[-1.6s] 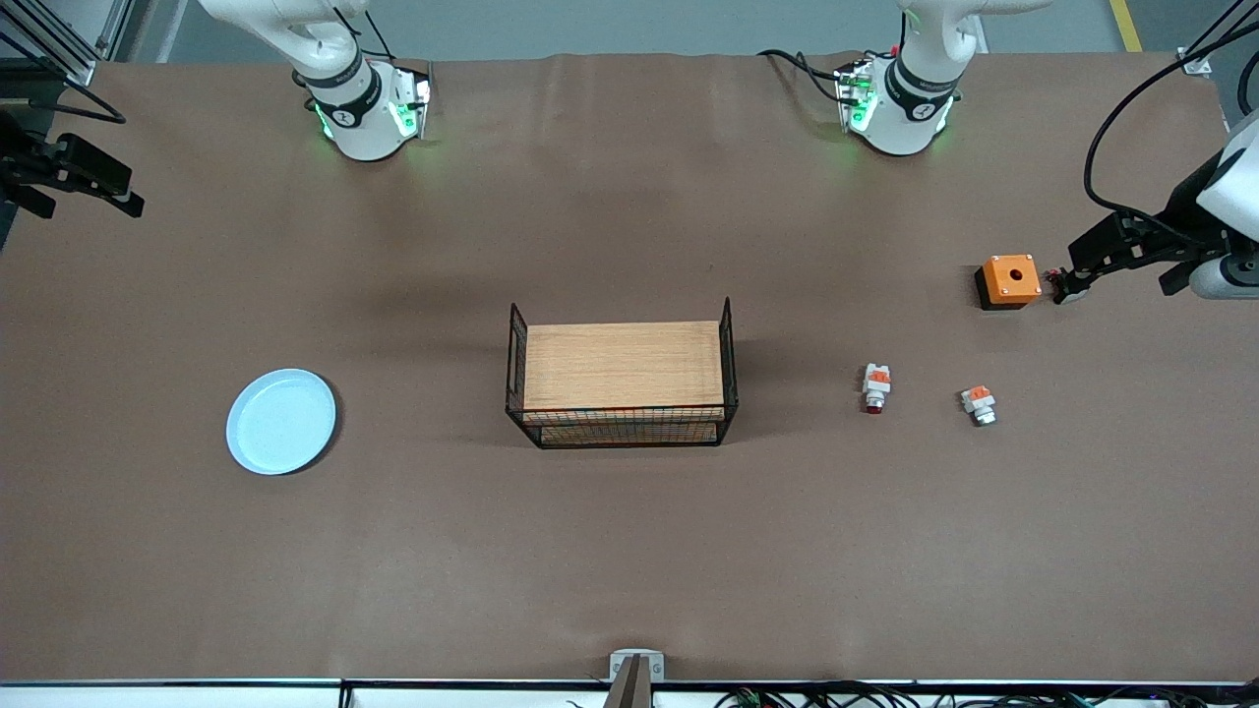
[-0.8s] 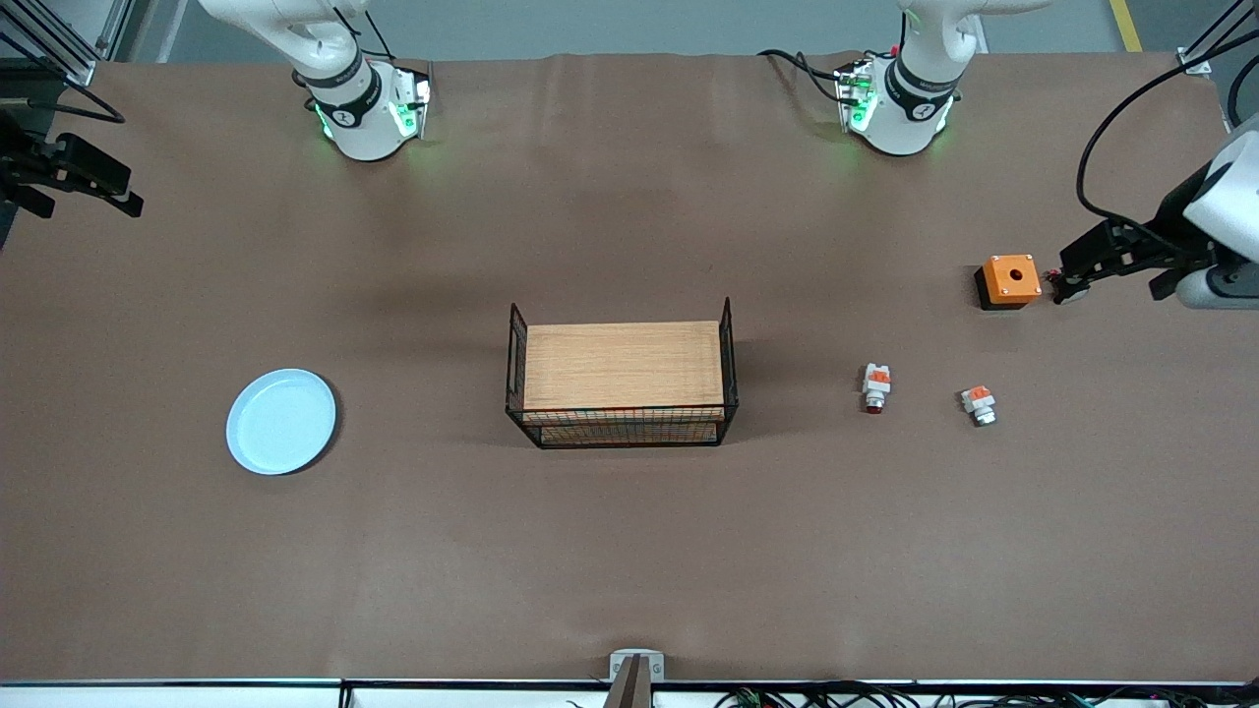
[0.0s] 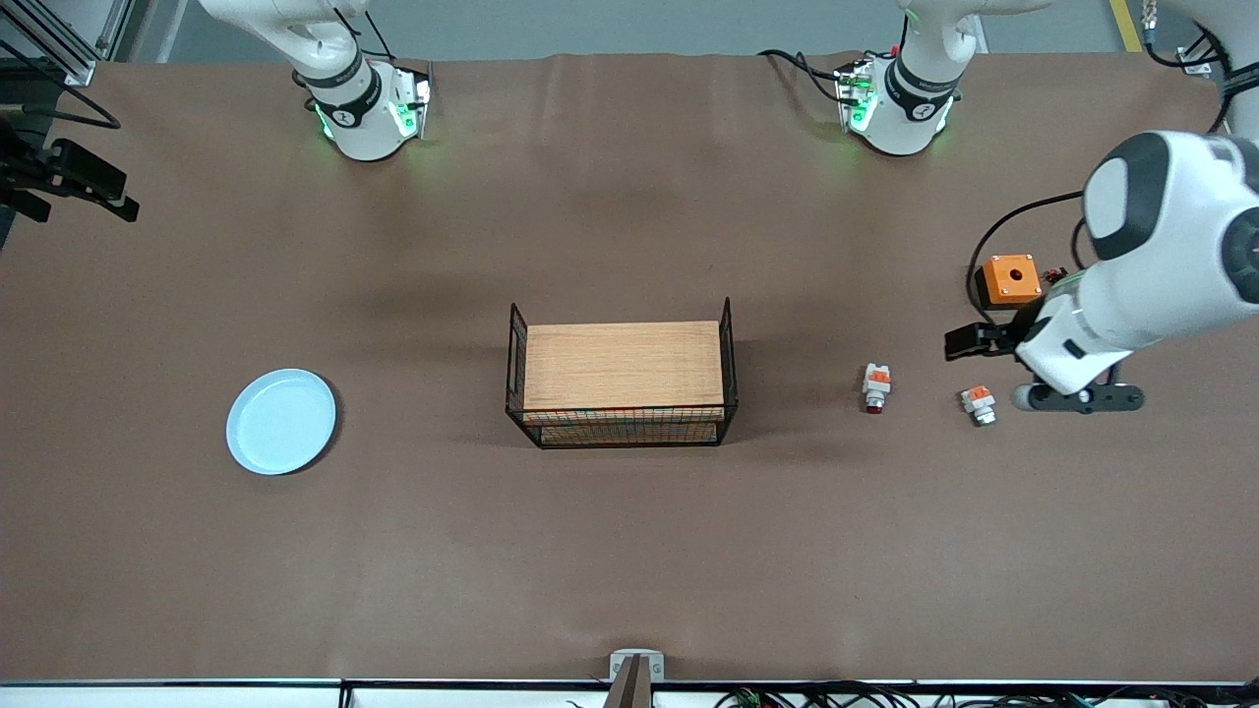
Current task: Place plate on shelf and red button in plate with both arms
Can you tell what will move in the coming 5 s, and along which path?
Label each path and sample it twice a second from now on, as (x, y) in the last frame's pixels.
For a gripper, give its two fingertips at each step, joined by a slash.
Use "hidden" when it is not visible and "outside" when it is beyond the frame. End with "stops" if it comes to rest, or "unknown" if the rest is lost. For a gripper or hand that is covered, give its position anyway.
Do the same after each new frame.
red push button with white and orange body: (875, 387) (875, 387) (875, 387) (875, 387) (875, 387) (875, 387) (875, 387) (879, 390) (894, 401) (929, 412) (948, 416)
robot's left gripper: (948, 355)/(1011, 356) (888, 368)/(945, 370) (872, 367)/(926, 371) (851, 375)/(902, 381) (844, 391)/(893, 397) (847, 394)/(885, 399) (853, 397)/(881, 400) (858, 396)/(880, 398) (880, 412)/(903, 414) (910, 425)/(937, 424) (932, 429)/(959, 425)
robot's right gripper: (52, 215)/(134, 215) (101, 287)/(173, 289) (105, 347)/(174, 349) (107, 404)/(171, 403) (160, 423)/(216, 423) (190, 428)/(241, 427) (201, 424)/(250, 424) (218, 419)/(251, 419) (233, 420)/(237, 420) (226, 427)/(230, 426) (214, 403)/(216, 404)

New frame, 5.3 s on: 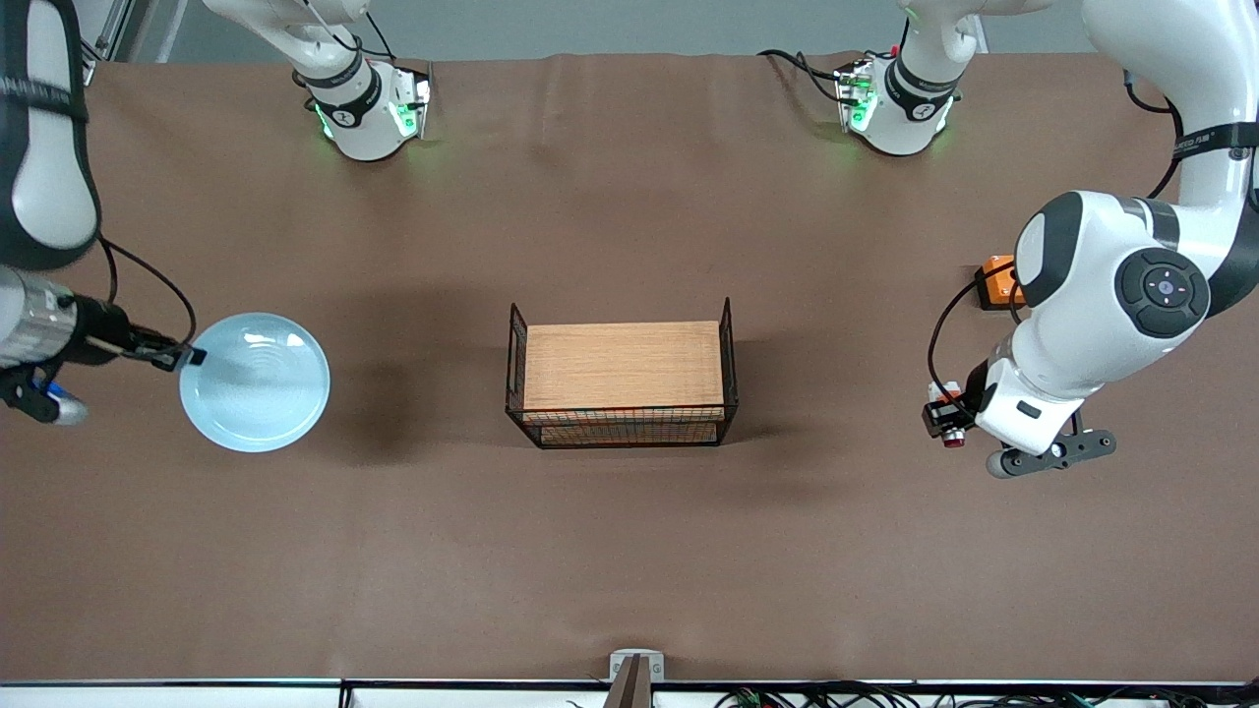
light blue plate: (254, 382) (304, 342) (420, 307) (524, 283) (576, 316) (605, 342) (610, 349) stops
red push button with white and orange body: (950, 415) (930, 411) (915, 407) (903, 403) (903, 405) (903, 405) (902, 405) (900, 405) (884, 407) (867, 405) (818, 382)
robot's left gripper: (933, 432)/(960, 425) (918, 431)/(942, 422) (898, 429)/(922, 417) (897, 425)/(916, 407) (902, 428)/(918, 407) (902, 429)/(918, 407) (902, 428)/(917, 407) (903, 430)/(914, 406) (893, 430)/(896, 403) (878, 430)/(878, 401) (855, 425)/(854, 396)
robot's right gripper: (199, 355)/(201, 356) (269, 282)/(270, 284) (418, 231)/(419, 233) (521, 209)/(521, 212) (587, 248)/(587, 250) (608, 283)/(608, 285) (613, 294)/(613, 296) (613, 297)/(613, 301) (610, 297)/(610, 323) (615, 289)/(615, 339) (573, 271)/(584, 330)

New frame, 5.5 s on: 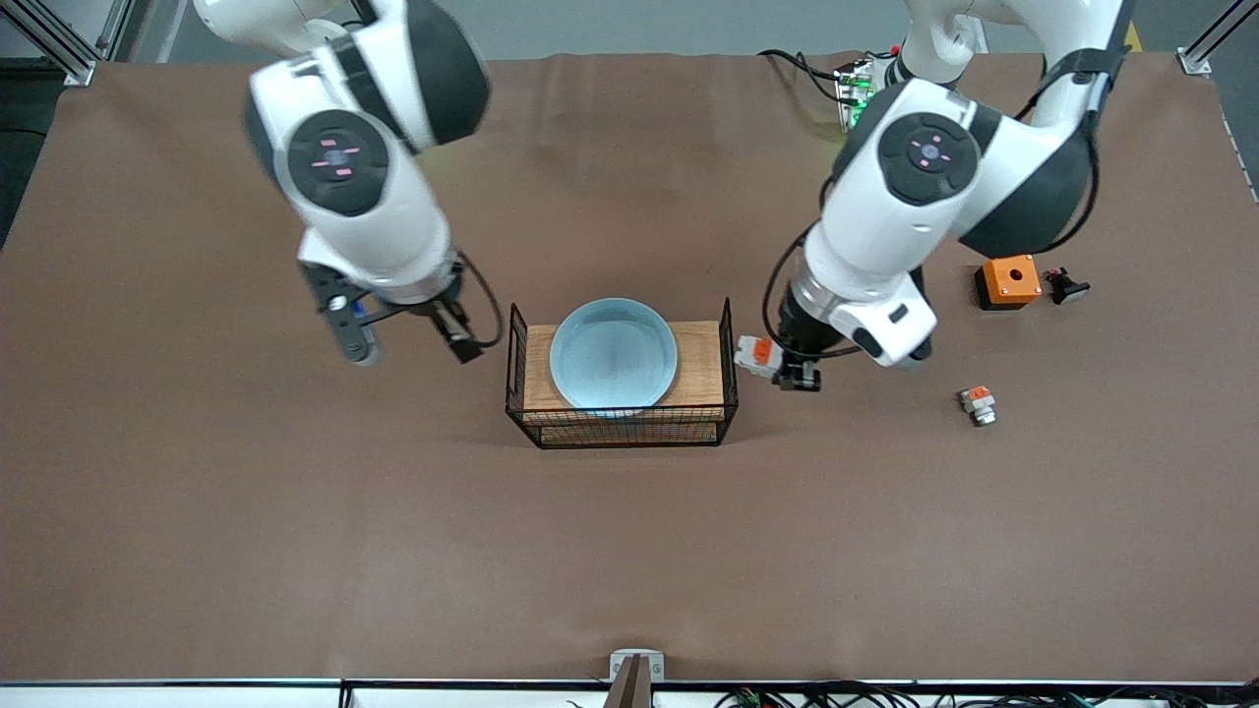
red push button with white and orange body: (767, 358) (694, 341) (641, 346) (625, 352) (618, 357) (613, 361) stops
robot's left gripper: (778, 381)/(777, 352) (697, 354)/(696, 326) (646, 363)/(646, 338) (628, 383)/(628, 358) (617, 377)/(618, 354) (619, 380)/(620, 357) (615, 382)/(617, 353) (623, 398)/(625, 341) (692, 377)/(709, 316) (819, 350)/(861, 296) (927, 324)/(987, 289)
robot's right gripper: (434, 284)/(467, 344) (251, 284)/(309, 332) (104, 301)/(181, 316) (78, 307)/(159, 311) (71, 305)/(152, 310) (59, 247)/(140, 249) (47, 234)/(128, 236) (48, 222)/(129, 223) stops

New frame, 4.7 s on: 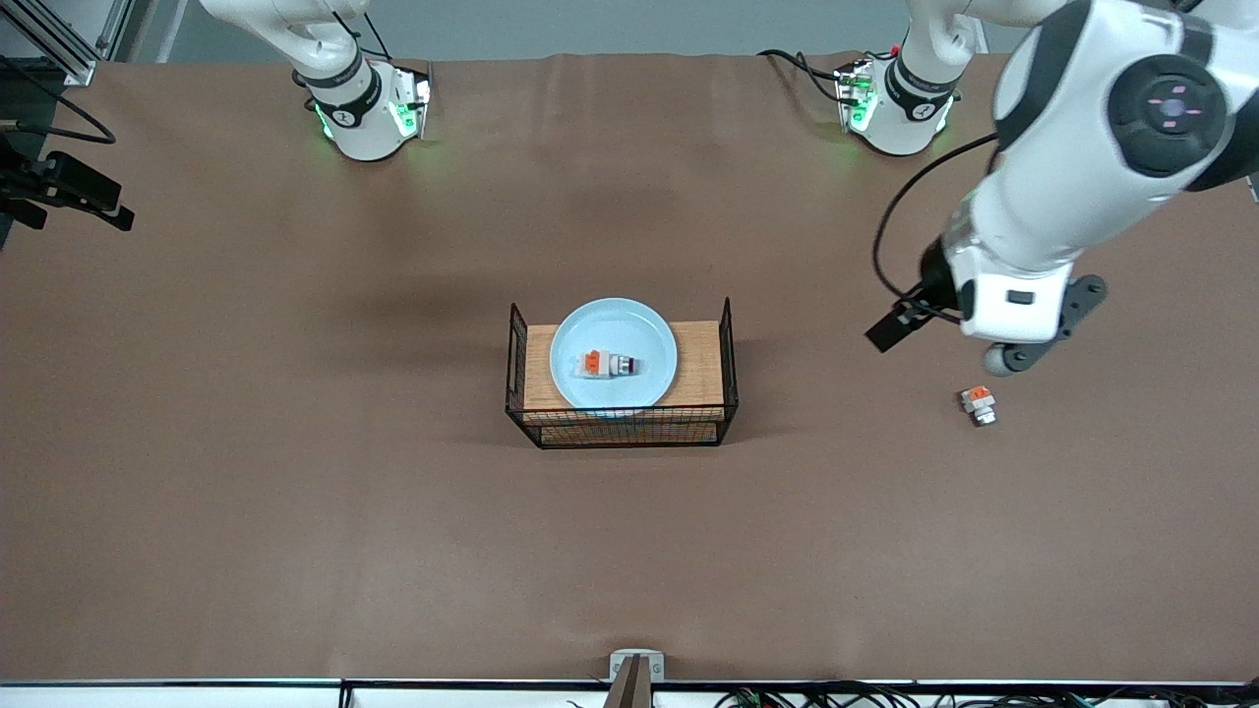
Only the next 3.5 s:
robot's left gripper: (872, 341)/(925, 294) (968, 314)/(1033, 289) (1017, 317)/(1084, 303) (1041, 311)/(1111, 299) (1071, 313)/(1145, 302) (1079, 313)/(1155, 302) (1078, 316)/(1162, 316) (1078, 317)/(1161, 314)

